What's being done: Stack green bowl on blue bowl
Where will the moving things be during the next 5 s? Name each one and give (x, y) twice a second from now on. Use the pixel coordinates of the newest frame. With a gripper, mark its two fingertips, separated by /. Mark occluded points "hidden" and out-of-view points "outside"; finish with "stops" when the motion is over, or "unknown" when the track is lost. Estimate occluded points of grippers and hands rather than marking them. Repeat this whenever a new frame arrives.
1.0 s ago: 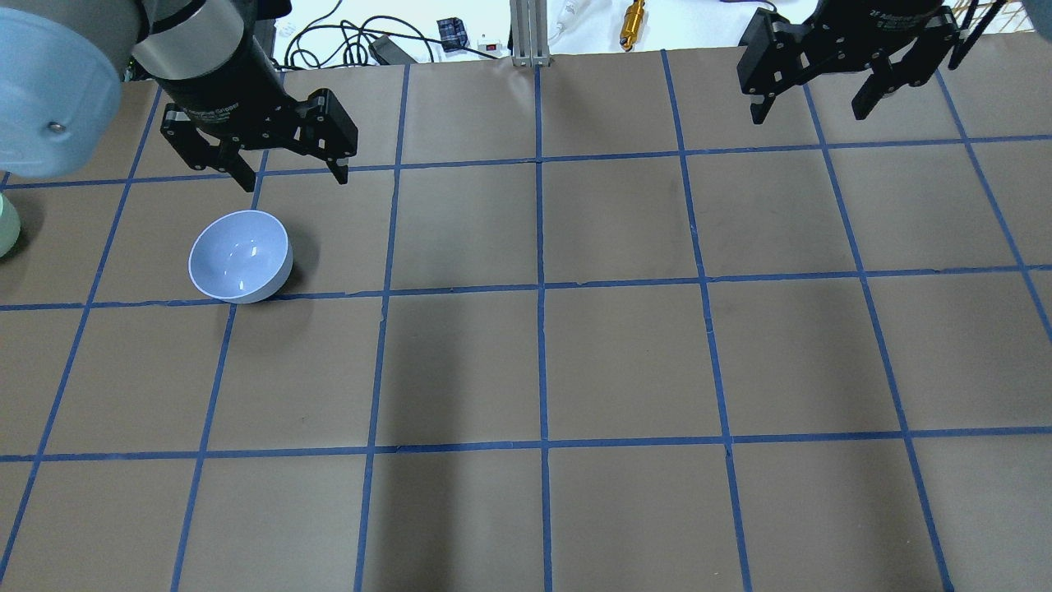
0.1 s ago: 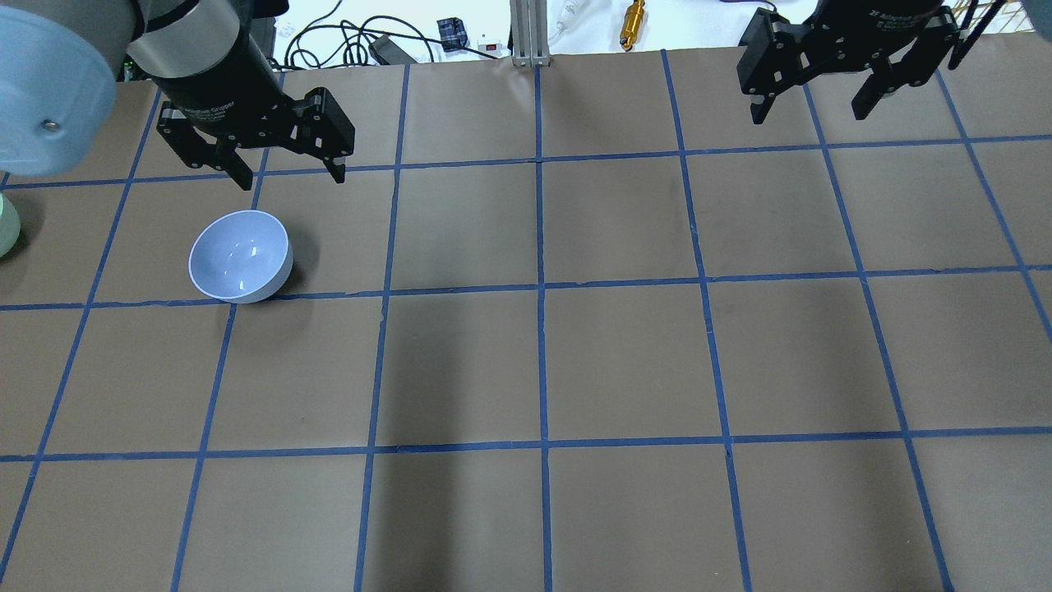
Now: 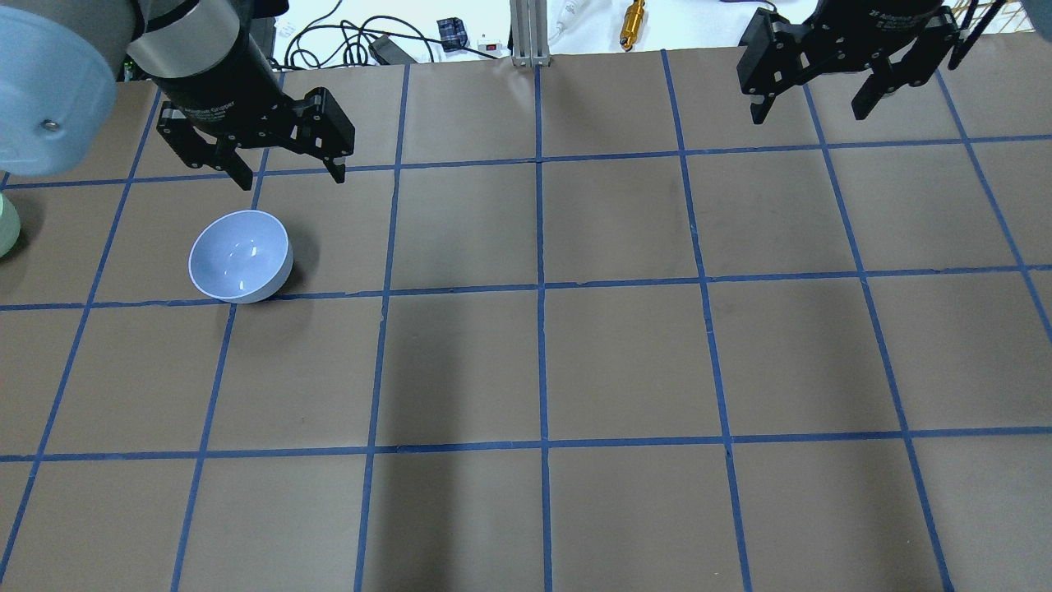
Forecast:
robot's left gripper: (245, 178)/(330, 175) (141, 189)/(222, 194) outside/(28, 227) outside outside outside outside outside outside outside outside

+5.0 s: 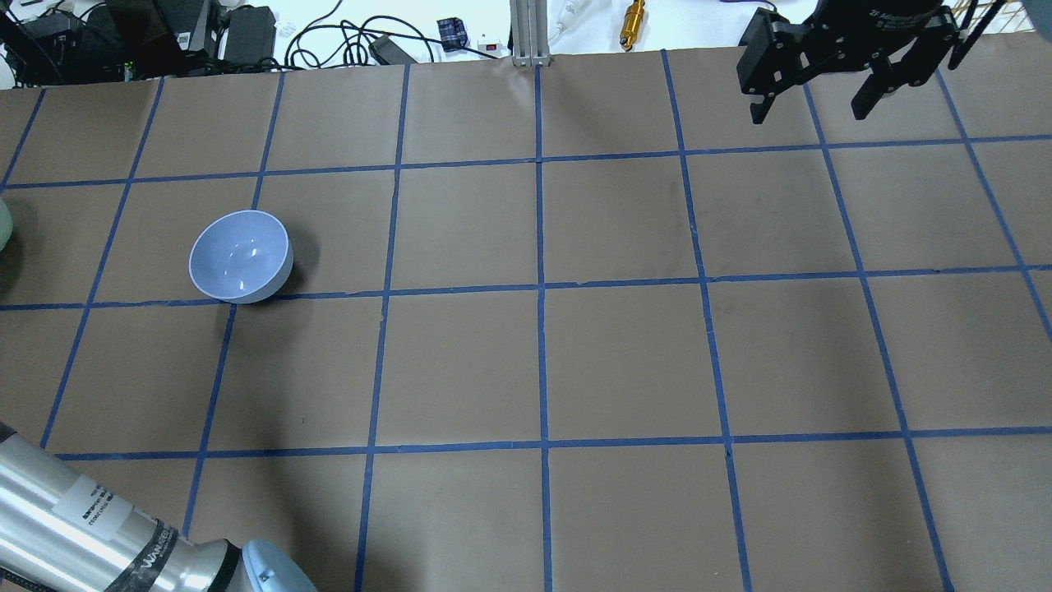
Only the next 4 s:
green bowl: (0, 222) (13, 205) (54, 198) (153, 209) (209, 230) (221, 241) (233, 252) stops
robot's left gripper: outside outside (47, 236)/(47, 239) (173, 235)/(174, 238) (232, 261)/(234, 264) (238, 267)/(242, 274) (205, 230)/(230, 267) (167, 187)/(220, 221) (220, 199)/(300, 210)

